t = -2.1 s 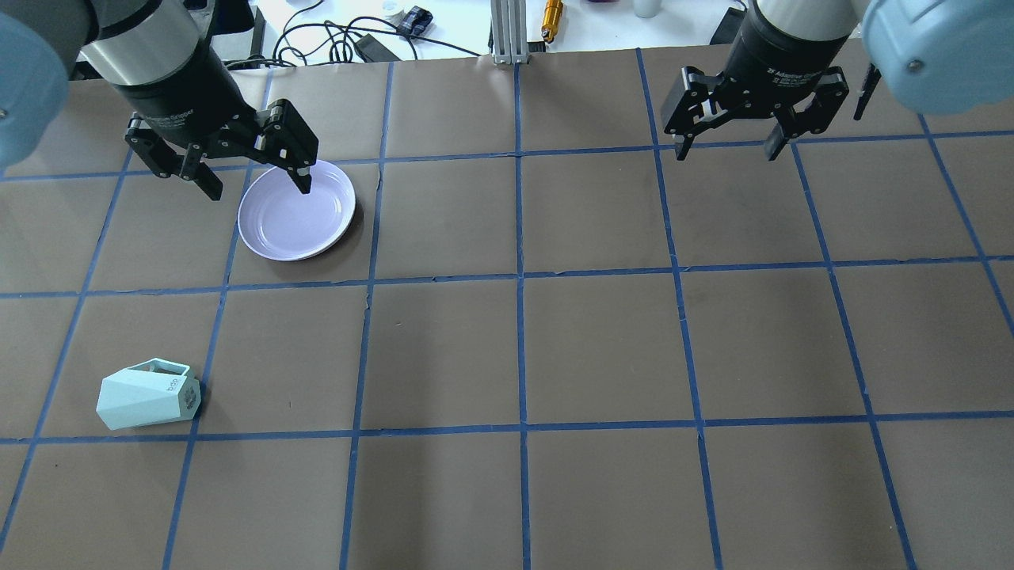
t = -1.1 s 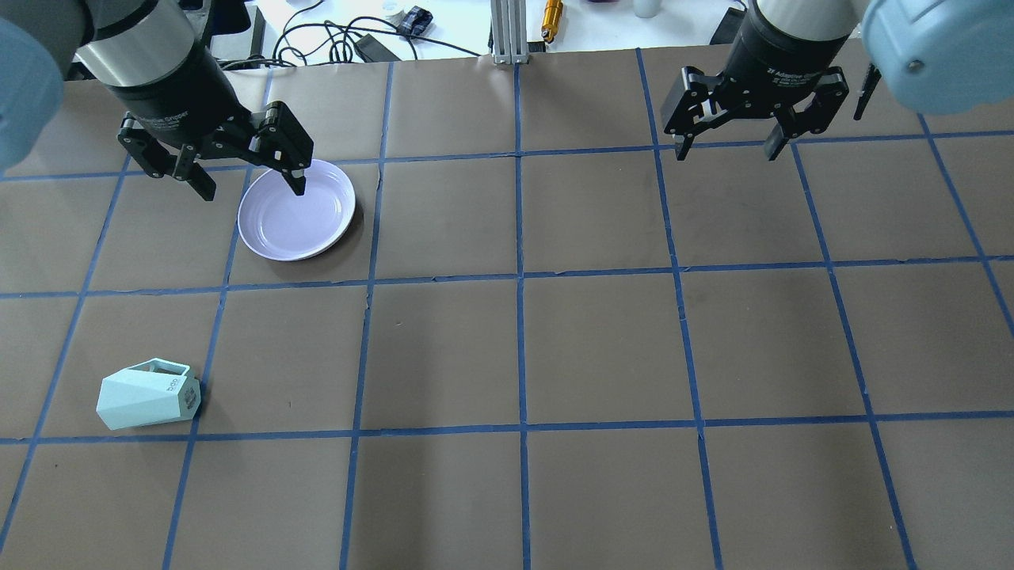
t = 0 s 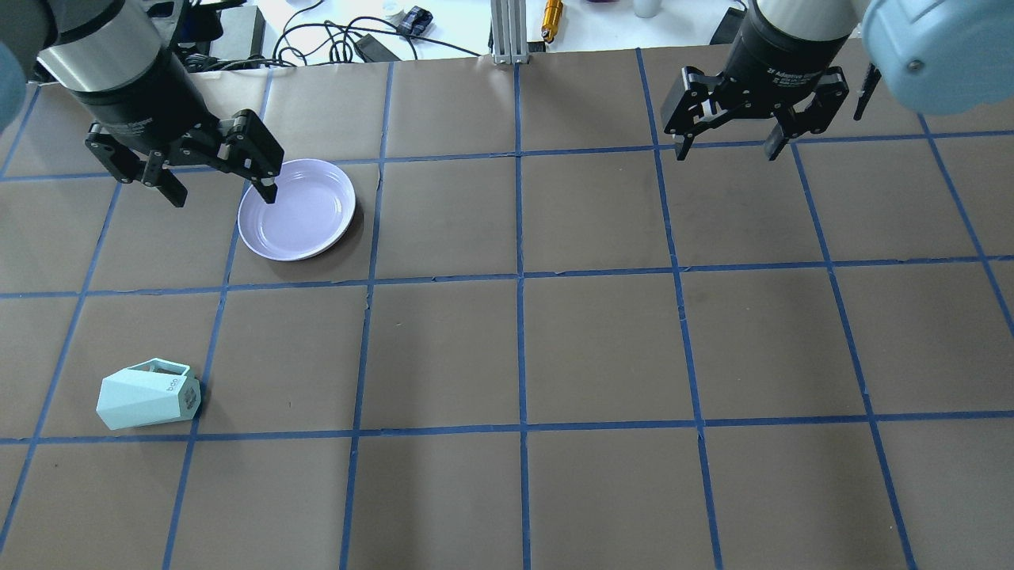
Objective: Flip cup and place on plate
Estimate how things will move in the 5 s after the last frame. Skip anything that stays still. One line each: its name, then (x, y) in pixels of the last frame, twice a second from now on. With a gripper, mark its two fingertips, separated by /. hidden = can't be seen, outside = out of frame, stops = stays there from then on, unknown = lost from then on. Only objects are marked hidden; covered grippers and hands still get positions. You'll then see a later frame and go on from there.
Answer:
mint green faceted cup: (149, 394) (149, 394) (149, 394) (149, 394) (149, 394) (149, 394) (149, 394) (150, 394) (153, 392) (137, 374) (132, 336)
robot's left gripper: (188, 202)/(270, 199) (95, 234)/(171, 232) (24, 288)/(86, 284) (29, 343)/(73, 327) (58, 371)/(87, 350) (82, 391)/(99, 370) (111, 404)/(117, 386) (134, 408)/(129, 397) (144, 399)/(142, 395) (130, 378)/(129, 377) (127, 340)/(127, 339)

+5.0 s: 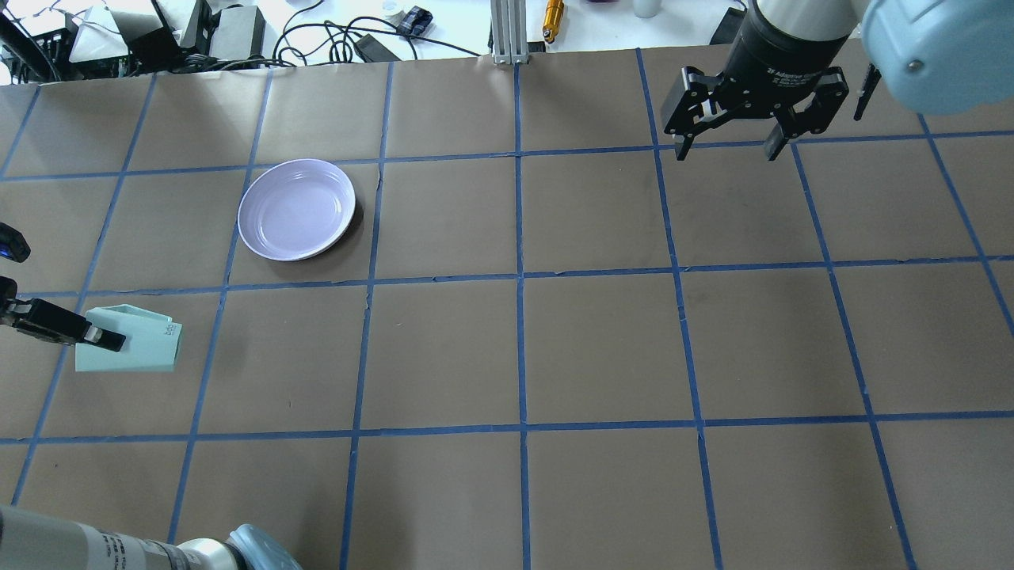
mint green faceted cup: (128, 340) (162, 291) (196, 241) (226, 207) (253, 201) (270, 202) (278, 207) stops
robot's left gripper: (125, 344)/(125, 343) (151, 290)/(153, 289) (206, 239)/(209, 240) (244, 205)/(248, 207) (271, 205)/(274, 207) (288, 207)/(292, 209) (291, 218)/(294, 221) (280, 206)/(302, 220) (251, 179)/(301, 205) (235, 185)/(313, 187) (233, 195)/(315, 185)

